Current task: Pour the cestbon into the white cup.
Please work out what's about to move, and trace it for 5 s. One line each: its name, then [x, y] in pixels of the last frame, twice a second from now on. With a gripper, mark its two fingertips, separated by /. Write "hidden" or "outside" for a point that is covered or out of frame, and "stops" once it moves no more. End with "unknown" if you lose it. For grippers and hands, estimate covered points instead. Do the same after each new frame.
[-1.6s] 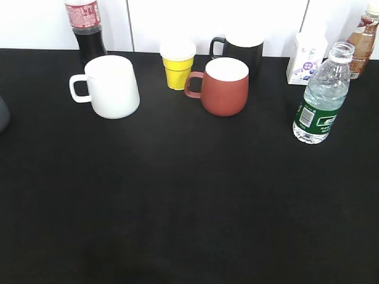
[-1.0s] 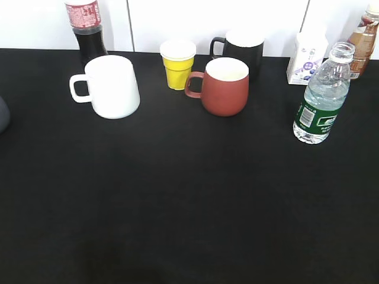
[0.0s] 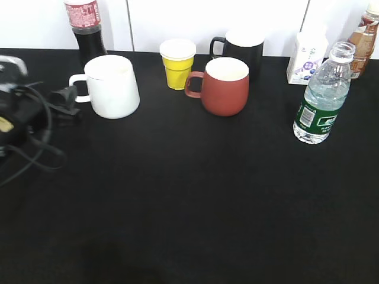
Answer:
white mug: [109, 86] [108, 86] [107, 86] [116, 90] [167, 95] [174, 88] [174, 88] [174, 88] [200, 105] [233, 126] [244, 135]
clear water bottle with green label: [323, 96] [323, 96] [323, 96] [323, 96] [323, 96] [323, 96] [323, 95] [323, 94] [327, 71] [332, 42] [328, 25]
robot's left gripper: [44, 90]/[71, 92] [50, 85]/[74, 87] [63, 77]/[81, 79] [80, 75]/[82, 76] [152, 64]/[154, 65] [156, 55]/[158, 56] [155, 55]/[157, 56] [155, 55]/[157, 56] [158, 58]/[160, 59] [220, 83]/[222, 85] [228, 86]/[230, 88]
robot's right gripper: outside outside outside outside outside outside [327, 118]/[366, 115] [295, 111]/[328, 108] [295, 111]/[320, 109] [304, 57]/[332, 25] [296, 7]/outside

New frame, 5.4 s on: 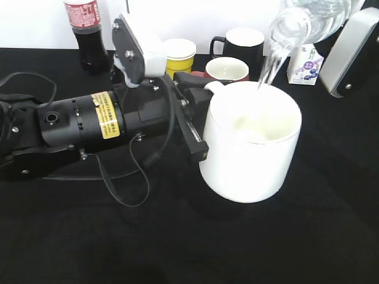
white mug: [249, 140] [252, 136] [253, 131] [246, 109] [193, 79] [113, 64] [128, 79] stops
clear water bottle with green label: [323, 14] [321, 16] [318, 19] [320, 13] [324, 10] [324, 21] [324, 21] [326, 23] [335, 47] [321, 73] [320, 75]
robot's left gripper: [232, 89]/[234, 91] [236, 82]/[238, 84] [237, 77]/[239, 79] [233, 73]/[235, 75] [139, 25]/[142, 26] [83, 49]/[85, 50] [103, 66]/[105, 66] [89, 74]/[102, 76] [32, 27]/[49, 32] [39, 33]/[57, 39] [38, 74]/[55, 77]
robot's right gripper: [297, 7]/outside [301, 3]/outside [302, 2]/outside [301, 2]/outside [284, 39]/[310, 26] [286, 36]/[313, 26] [287, 36]/[313, 26] [288, 35]/[315, 25] [313, 67]/[339, 68] [292, 96]/[324, 95] [329, 100]/[368, 98]

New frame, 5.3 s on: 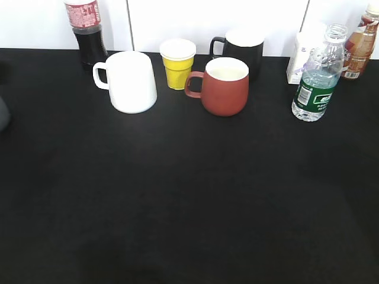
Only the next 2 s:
robot's left gripper: outside/[2, 74] outside stops

